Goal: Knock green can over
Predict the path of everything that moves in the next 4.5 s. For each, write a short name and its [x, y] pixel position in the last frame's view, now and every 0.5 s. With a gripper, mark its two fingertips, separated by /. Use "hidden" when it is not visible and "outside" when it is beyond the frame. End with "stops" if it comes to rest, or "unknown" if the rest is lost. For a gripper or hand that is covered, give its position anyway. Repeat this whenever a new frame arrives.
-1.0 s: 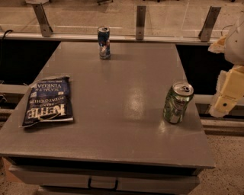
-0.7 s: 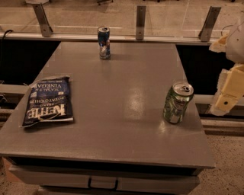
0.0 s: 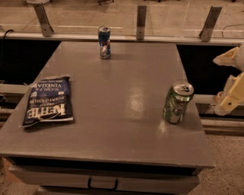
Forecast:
green can: [178, 103] [178, 103] [178, 103] [170, 101] [162, 98] [150, 95] [128, 91] [137, 83] [140, 81] [137, 84]
robot gripper: [214, 61]/[217, 112] [209, 72]/[213, 117] [204, 77]/[209, 120] [182, 73]/[187, 117] [159, 68]/[164, 114] [139, 63]/[144, 110] [123, 56]/[127, 105] [142, 50]/[147, 101] [176, 35]/[183, 90] [199, 25]/[205, 85]

